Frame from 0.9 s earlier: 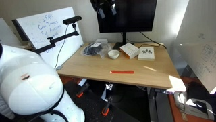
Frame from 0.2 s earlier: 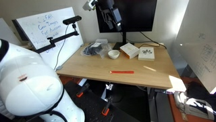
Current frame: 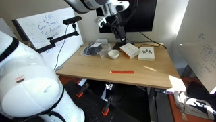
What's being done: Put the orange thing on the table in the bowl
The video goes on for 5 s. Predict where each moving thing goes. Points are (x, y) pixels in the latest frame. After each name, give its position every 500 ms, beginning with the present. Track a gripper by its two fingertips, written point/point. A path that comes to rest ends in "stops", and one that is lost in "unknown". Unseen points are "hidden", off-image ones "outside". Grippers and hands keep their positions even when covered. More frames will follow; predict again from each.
flat orange stick: (122, 72) (122, 72) (122, 72) (122, 72) (122, 72) (122, 72) (122, 70) (123, 66) (121, 56) (122, 51) (121, 48)
gripper: (123, 43)/(118, 38) (124, 60)/(121, 54) (126, 66)/(124, 60) (125, 70)/(123, 65) (126, 73)/(125, 68) (125, 73)/(124, 71) (125, 72)/(125, 72) (126, 68)/(126, 68) (124, 55)/(124, 55) (123, 50)/(123, 50) (123, 46)/(123, 46)

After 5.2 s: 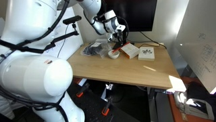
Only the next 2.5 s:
gripper: (122, 46)/(122, 46) (123, 47)/(123, 47) (121, 49)/(121, 49) (121, 50)/(121, 50) (121, 49)/(121, 49) (119, 50)/(118, 50)

